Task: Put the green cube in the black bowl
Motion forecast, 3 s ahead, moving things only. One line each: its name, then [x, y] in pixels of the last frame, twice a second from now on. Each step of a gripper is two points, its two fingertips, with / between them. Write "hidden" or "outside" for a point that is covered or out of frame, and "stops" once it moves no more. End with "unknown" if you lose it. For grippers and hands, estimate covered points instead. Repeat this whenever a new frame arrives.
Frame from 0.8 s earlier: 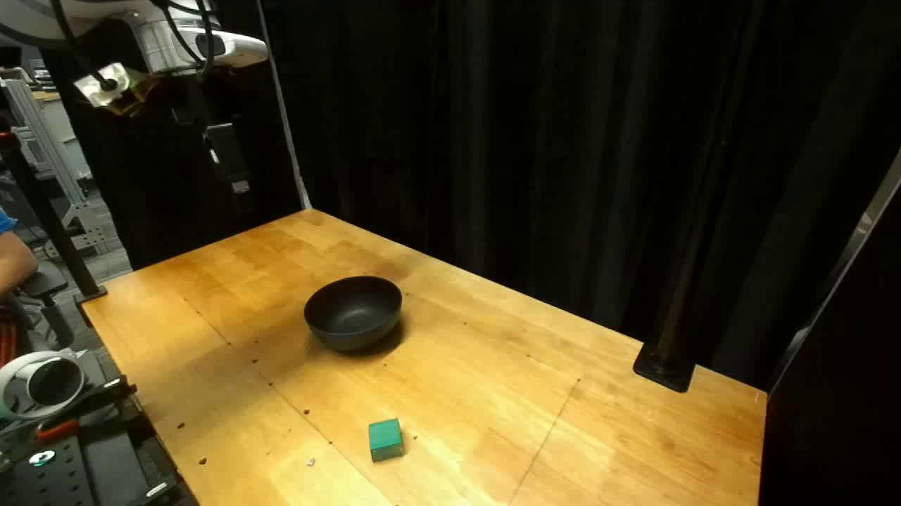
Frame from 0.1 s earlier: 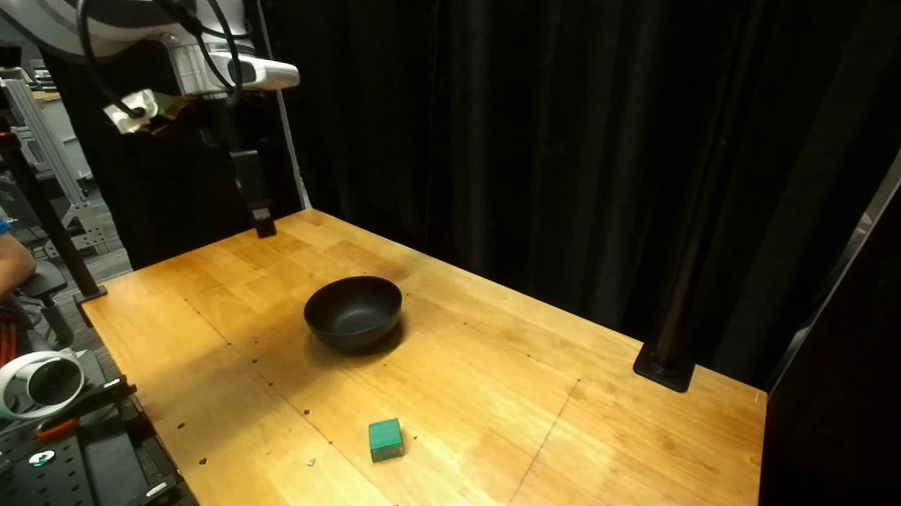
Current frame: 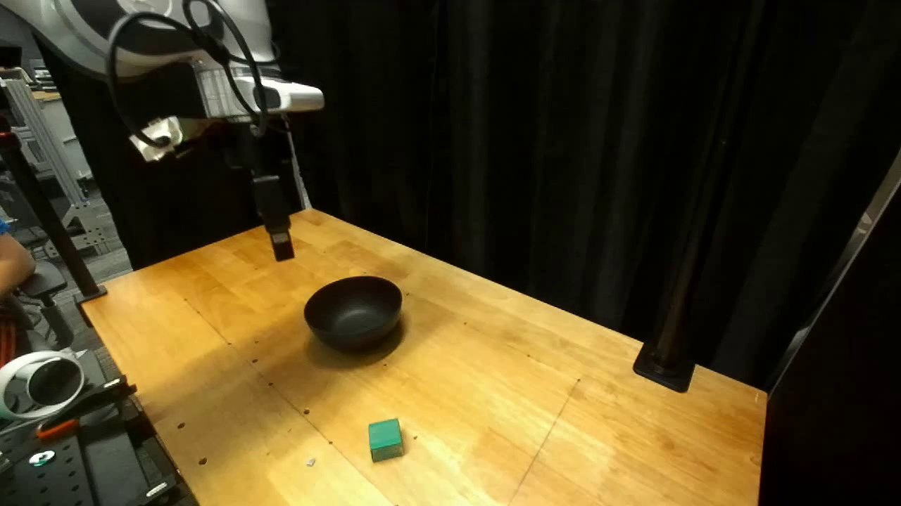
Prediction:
green cube: [386, 440] [386, 440] [386, 440] [386, 440] [382, 413] [366, 362] [339, 292]
gripper: [290, 262]/[284, 245] [345, 361]/[342, 325] [372, 429]/[374, 382] [384, 455]/[389, 408] [391, 462]/[394, 436] [378, 369]/[382, 347] [336, 297]/[338, 279]

